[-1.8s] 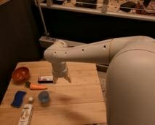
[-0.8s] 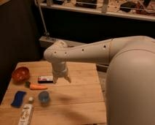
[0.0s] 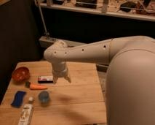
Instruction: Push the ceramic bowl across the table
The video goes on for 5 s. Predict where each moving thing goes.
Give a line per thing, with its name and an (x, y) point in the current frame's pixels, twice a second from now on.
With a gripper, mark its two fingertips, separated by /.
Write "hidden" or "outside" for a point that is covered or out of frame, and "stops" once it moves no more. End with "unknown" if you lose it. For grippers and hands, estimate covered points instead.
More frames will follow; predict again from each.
robot's right gripper: (54, 82)/(69, 81) (54, 82)/(69, 80) (57, 74)/(71, 72) (57, 66)/(70, 63) (53, 62)/(64, 57) (46, 60)/(57, 55) (40, 62)/(51, 57) (37, 66)/(46, 61) (38, 66)/(39, 65) (36, 66)/(37, 66) (35, 67)/(35, 66)

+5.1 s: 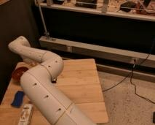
red ceramic bowl: (21, 75) (21, 75) (21, 75) (18, 76) (15, 77) (15, 77) (15, 77) (15, 77) (12, 78) (8, 80) (7, 81)
robot's right gripper: (35, 67)/(35, 66) (34, 68)/(34, 67) (30, 70)/(31, 70) (18, 74)/(19, 73) (20, 71)/(21, 70) (25, 66)/(26, 65) (30, 69)/(31, 69) (29, 70)/(30, 69) (27, 72)/(28, 71) (18, 74)/(19, 73) (15, 75)/(16, 74)

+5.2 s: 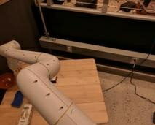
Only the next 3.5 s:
red ceramic bowl: (7, 81) (7, 81) (7, 81) (7, 81) (5, 81) (2, 82) hidden hidden
robot's right gripper: (19, 72)/(20, 71) (21, 67)/(21, 66) (21, 71)/(21, 70) (20, 74)/(21, 73) (18, 76)/(19, 75) (13, 77)/(13, 76) (11, 77)/(12, 76) (20, 72)/(22, 71)

